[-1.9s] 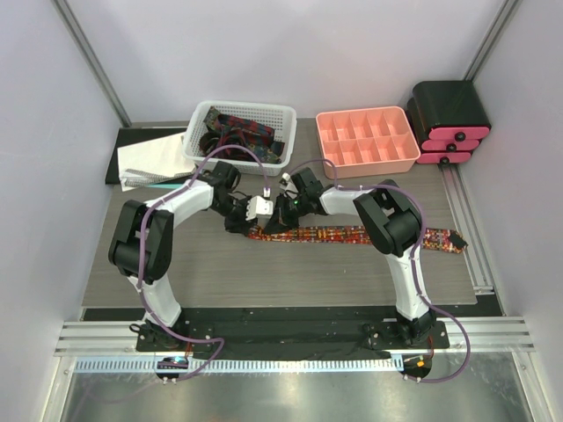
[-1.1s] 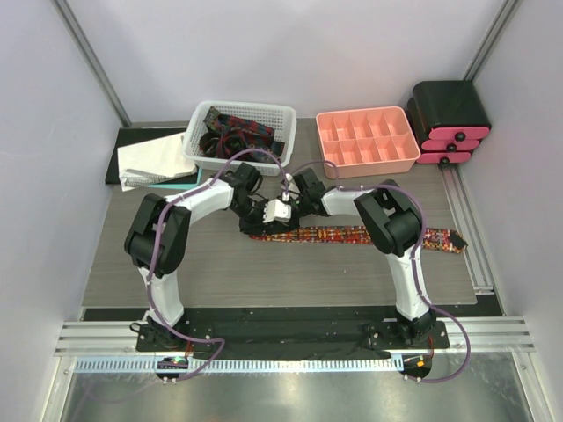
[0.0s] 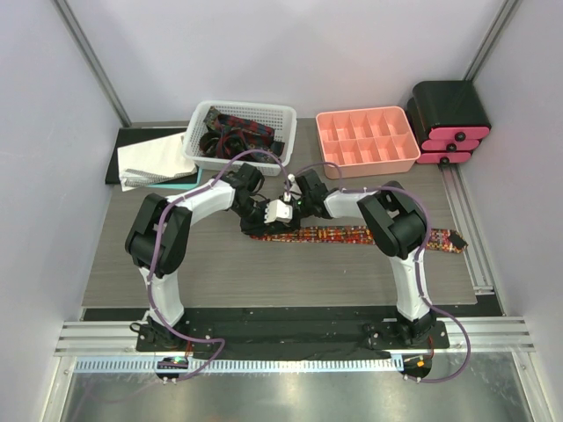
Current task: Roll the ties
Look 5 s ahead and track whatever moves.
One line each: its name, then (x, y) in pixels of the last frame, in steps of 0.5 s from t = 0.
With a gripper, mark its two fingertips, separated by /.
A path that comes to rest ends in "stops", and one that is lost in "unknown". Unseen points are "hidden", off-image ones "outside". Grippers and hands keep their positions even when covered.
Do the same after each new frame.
robot's left gripper: (262, 229)/(262, 237) (249, 220)/(249, 238) (260, 224)/(259, 240) (264, 228)/(264, 235) (273, 228)/(272, 237) (273, 230)/(272, 236) (272, 230)/(272, 236) (272, 229)/(271, 236) (267, 222)/(266, 238) (271, 223)/(269, 242) (269, 228)/(267, 236)
robot's right gripper: (265, 232)/(267, 234) (273, 233)/(273, 233) (273, 235)/(273, 235) (273, 235)/(273, 235) (272, 234)/(273, 235) (276, 234)/(280, 238) (275, 229)/(279, 233) (274, 229)/(275, 229) (285, 233)/(285, 233) (284, 233)/(284, 233) (274, 233)/(275, 233)

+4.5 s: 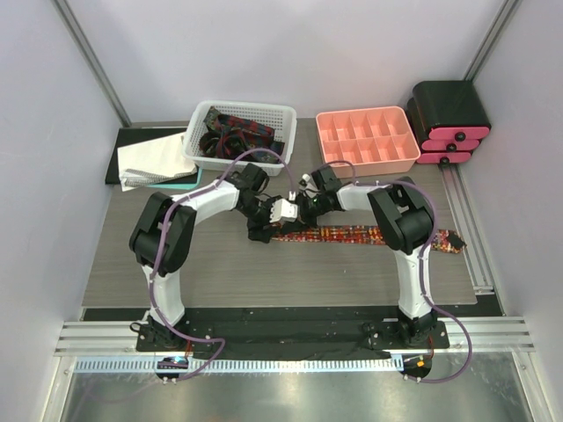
robot's right gripper: (283, 233)/(283, 233) (273, 233)/(274, 233) (276, 228)/(280, 231) (268, 228)/(270, 230) (276, 229)/(276, 229) (284, 231)/(284, 231) (283, 231)/(284, 231) (283, 233)/(283, 233) stops

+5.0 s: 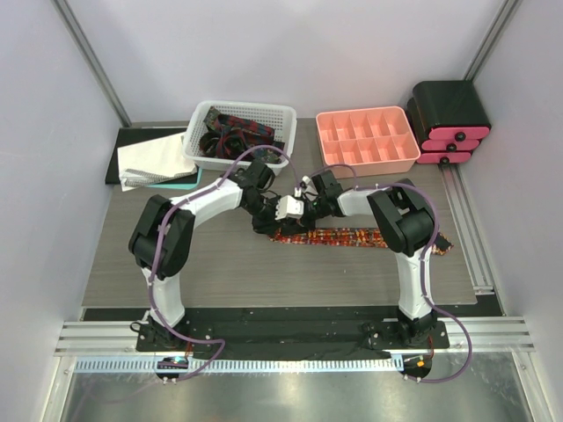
robot's left gripper: (277, 226)/(276, 236) (279, 230)/(278, 238) (279, 231)/(278, 238) (279, 231)/(278, 238) (275, 228)/(274, 244) (267, 210)/(273, 236) (275, 214)/(276, 241) (273, 229)/(279, 255) (279, 234)/(285, 256) (286, 243)/(288, 252) (296, 235)/(297, 245)
robot's right gripper: (281, 235)/(281, 235) (281, 235)/(283, 236) (285, 235)/(290, 238) (281, 231)/(286, 236) (291, 236)/(291, 236) (291, 237)/(292, 237) (284, 238)/(284, 238) (283, 243)/(283, 244) (285, 250)/(286, 250) (291, 250)/(291, 250) (321, 232)/(325, 236)

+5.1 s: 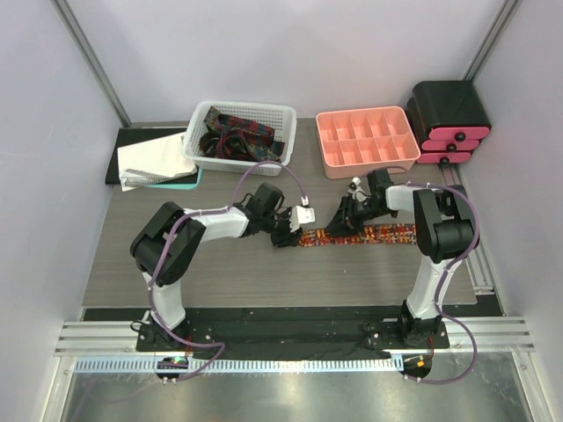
robot's left gripper: (296, 235)/(297, 244) (298, 235)/(298, 244) (297, 235)/(298, 244) (297, 234)/(297, 243) (290, 233)/(291, 253) (294, 236)/(295, 245) (290, 237)/(290, 243) (286, 236)/(286, 242) stops
robot's right gripper: (324, 232)/(328, 236) (323, 235)/(328, 239) (298, 235)/(303, 238) (298, 234)/(298, 235) (304, 237)/(304, 237) (304, 238)/(304, 238) (310, 240)/(312, 242) (323, 230)/(327, 232) (324, 235)/(327, 238) (302, 226)/(307, 231) (299, 232)/(299, 232)

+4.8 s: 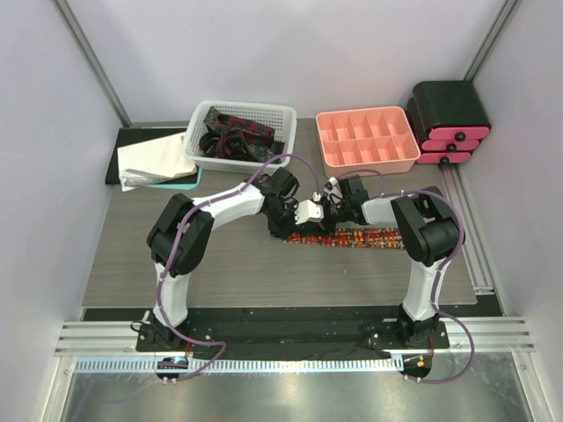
robot's left gripper: (286, 232)/(286, 238) (284, 228)/(286, 244) (285, 226)/(288, 244) (290, 231)/(295, 249) (297, 237)/(299, 245) (297, 236)/(299, 244) (297, 236)/(298, 245) (286, 232)/(293, 253) (301, 234)/(304, 247) stops
robot's right gripper: (298, 231)/(300, 233) (301, 235)/(301, 235) (301, 235)/(301, 235) (302, 239)/(302, 239) (302, 241)/(303, 241) (307, 233)/(314, 237) (303, 236)/(303, 237) (309, 241)/(309, 241) (307, 241)/(308, 242) (303, 242)/(303, 242) (302, 239)/(307, 241)

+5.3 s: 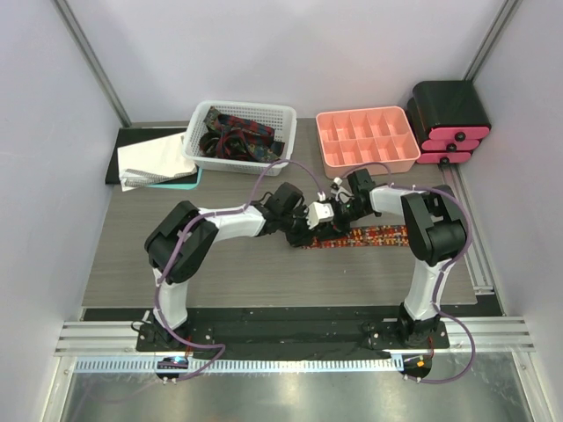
robot's left gripper: (308, 237)/(311, 246) (312, 237)/(314, 245) (312, 237)/(314, 245) (300, 239)/(304, 256) (297, 239)/(302, 261) (299, 232)/(306, 255) (303, 227)/(307, 254) (307, 234)/(310, 255) (307, 238)/(308, 246) (306, 239)/(308, 247) (303, 248)/(304, 255)
robot's right gripper: (311, 237)/(317, 240) (318, 230)/(323, 234) (317, 236)/(320, 238) (315, 244)/(316, 245) (313, 243)/(314, 244) (313, 243)/(314, 244) (314, 244)/(314, 244) (314, 244)/(314, 244) (313, 243)/(314, 243) (329, 233)/(332, 236) (330, 246)/(332, 248)

